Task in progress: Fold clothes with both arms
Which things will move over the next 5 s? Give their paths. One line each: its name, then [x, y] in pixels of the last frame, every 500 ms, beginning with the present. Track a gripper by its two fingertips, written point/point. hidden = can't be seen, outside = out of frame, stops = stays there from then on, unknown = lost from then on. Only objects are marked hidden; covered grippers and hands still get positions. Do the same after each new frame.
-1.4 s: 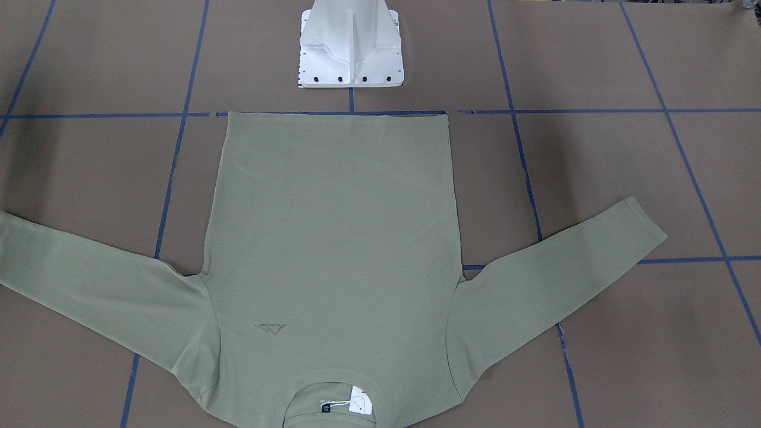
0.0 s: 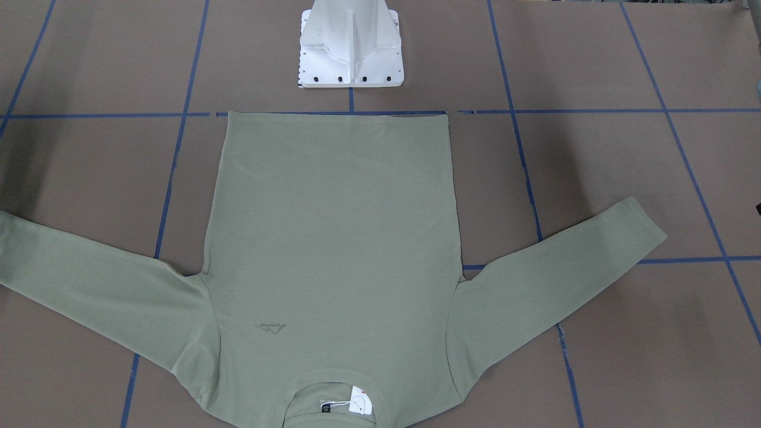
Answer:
green long-sleeved shirt: [331, 278] [331, 278] [331, 278] [331, 278] [331, 278] [331, 278] [331, 278] [331, 279] [332, 279] [342, 279] [351, 278]
robot's right gripper: outside outside outside outside outside outside outside outside outside [45, 266]/[43, 266] [203, 267]/[201, 268]

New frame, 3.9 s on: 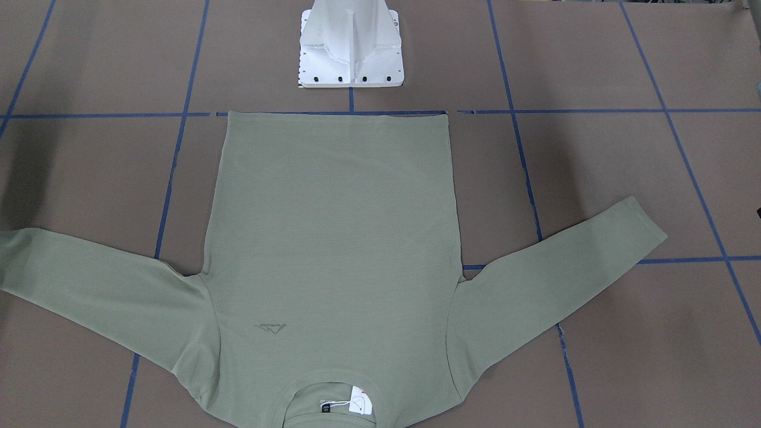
green long-sleeved shirt: [331, 279] [340, 279] [349, 278] [357, 278] stops
robot's left gripper: outside outside outside outside outside outside outside outside outside outside/[735, 234] [713, 233]/[674, 232]
robot's right gripper: outside [28, 262]/[27, 263] [178, 269]/[176, 270] [332, 240]/[331, 241] [419, 224]/[417, 225] [433, 216]/[431, 217] [440, 210]/[439, 211] [464, 201]/[452, 208] [500, 185]/[455, 202] [450, 201]/[402, 210] [312, 210]/[260, 215]

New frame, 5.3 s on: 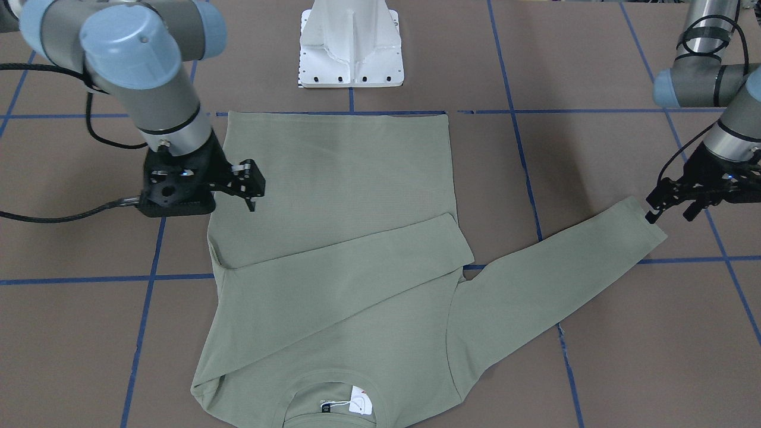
robot's left gripper: [670, 217]/[636, 221] [658, 215]/[625, 222] [664, 216]/[631, 224] [663, 217]/[632, 224] [658, 220]/[635, 225] [652, 223]/[637, 226] [643, 224]/[642, 224] [630, 218]/[629, 218] [597, 227]/[596, 228] [549, 243]/[548, 243] [475, 263]/[474, 263]
robot's right gripper: [229, 208]/[174, 212] [151, 206]/[94, 213] [139, 204]/[82, 212] [139, 204]/[81, 212] [139, 201]/[82, 209] [139, 201]/[81, 209] [136, 201]/[78, 209] [120, 196]/[62, 203] [78, 185]/[19, 192] [32, 169]/outside [16, 165]/outside

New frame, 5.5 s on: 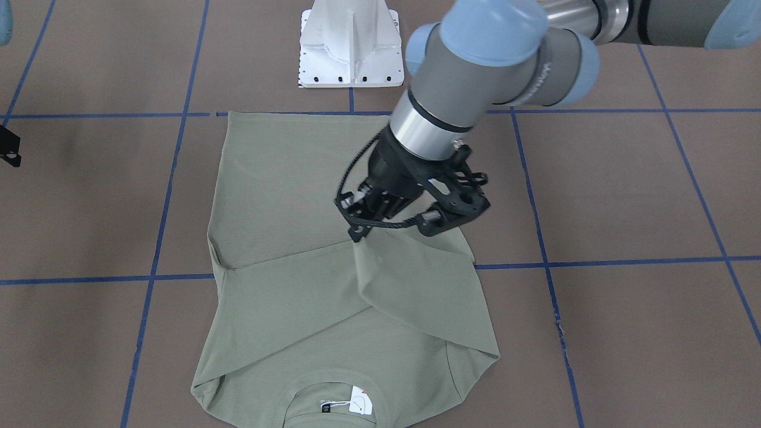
robot's left gripper: [356, 240]/[355, 240] [285, 204]/[284, 205] [269, 211]/[267, 211] [242, 197]/[216, 203] [285, 206]/[241, 211] [355, 204]/[313, 206] [430, 176]/[389, 173] [458, 158]/[417, 153] [466, 155]/[426, 151] stops
robot's right gripper: [15, 164]/outside [14, 163]/outside [16, 164]/outside [21, 164]/outside [28, 163]/outside [73, 168]/[20, 172] [157, 155]/[111, 157] [222, 120]/[182, 118] [246, 115]/[208, 113] [256, 125]/[219, 123] [254, 126]/[218, 124]

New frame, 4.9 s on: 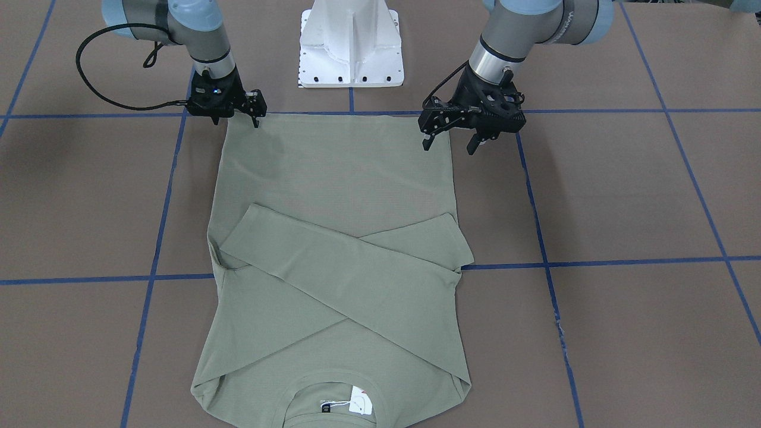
robot's left gripper: [465, 155]/[425, 150] [465, 155]/[424, 150] [464, 154]/[423, 149] [462, 154]/[421, 149] [463, 155]/[422, 150] [468, 155]/[428, 152] [454, 132]/[418, 133] [447, 121]/[414, 124] [454, 123]/[424, 127] [453, 124]/[428, 127] [448, 124]/[429, 126]
robot's right gripper: [254, 126]/[217, 124] [251, 126]/[221, 124] [249, 124]/[224, 122] [248, 122]/[225, 120] [238, 119]/[236, 119] [243, 116]/[241, 116] stops

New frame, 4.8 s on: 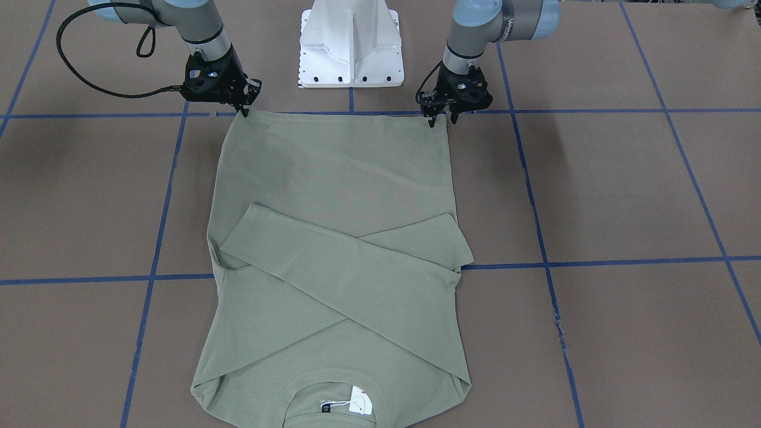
green long-sleeved shirt: [335, 276] [335, 276] [336, 272] [337, 260] [339, 247] [345, 224] [350, 206] [352, 229] [354, 246] [355, 254] [355, 256]
robot's left gripper: [450, 124]/[429, 127] [444, 124]/[432, 125] [435, 121]/[434, 121] [439, 101]/[438, 101] [444, 60]/[443, 60] [442, 31]/[441, 31] [446, 59]/[445, 60] [469, 106]/[467, 106] [482, 148]/[481, 148] [484, 197]/[483, 198] [495, 249]/[494, 250]
robot's right gripper: [245, 115]/[243, 115] [245, 116]/[243, 115] [245, 114]/[243, 114] [243, 101]/[241, 101] [235, 71]/[233, 71] [234, 47]/[232, 47] [231, 79]/[229, 79] [231, 122]/[229, 123] [232, 189]/[230, 189] [233, 245]/[230, 245] [238, 279]/[236, 279]

